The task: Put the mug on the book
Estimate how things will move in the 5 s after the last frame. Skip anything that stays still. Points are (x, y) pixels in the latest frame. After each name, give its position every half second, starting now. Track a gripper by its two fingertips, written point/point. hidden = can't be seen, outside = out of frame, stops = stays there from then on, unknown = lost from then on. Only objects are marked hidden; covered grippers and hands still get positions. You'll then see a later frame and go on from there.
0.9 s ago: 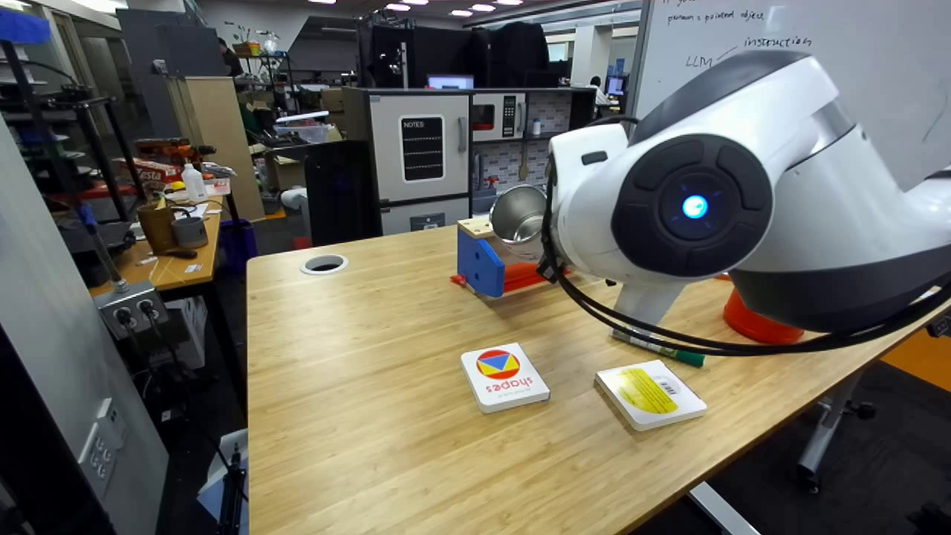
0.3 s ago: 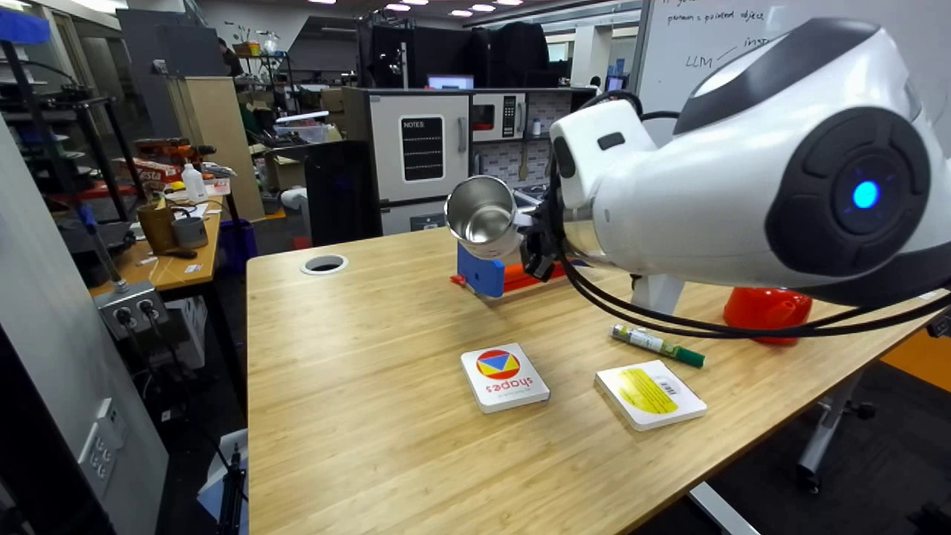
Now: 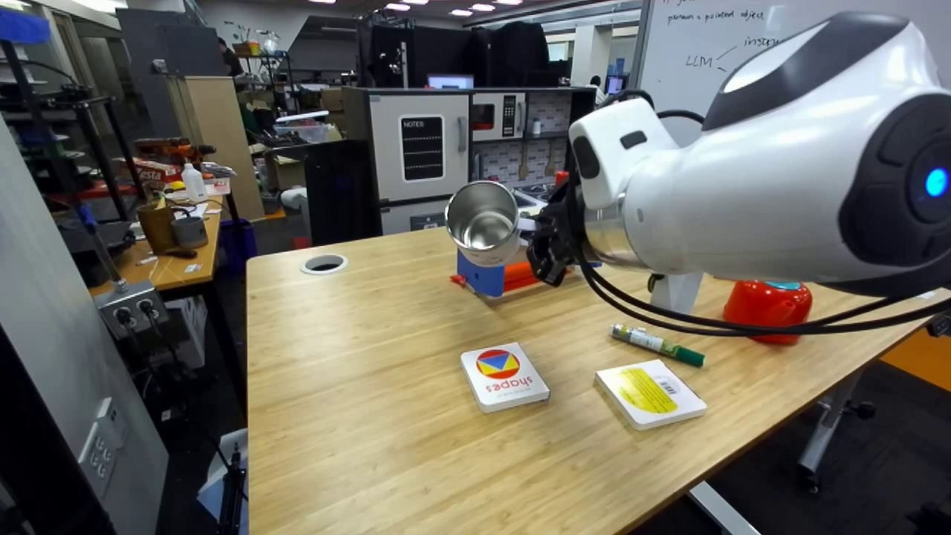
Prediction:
white metal mug: (486, 224) (484, 250) (484, 275) (491, 309) (504, 332) (511, 337) stops
gripper: (529, 228)/(525, 239) (525, 251)/(522, 262) (526, 277)/(523, 288) (533, 310)/(531, 322) (549, 333)/(546, 345) (552, 327)/(547, 357) (552, 327)/(547, 357) (553, 326)/(547, 359) (563, 325)/(553, 392) (600, 340)/(596, 412) (625, 333)/(620, 405)

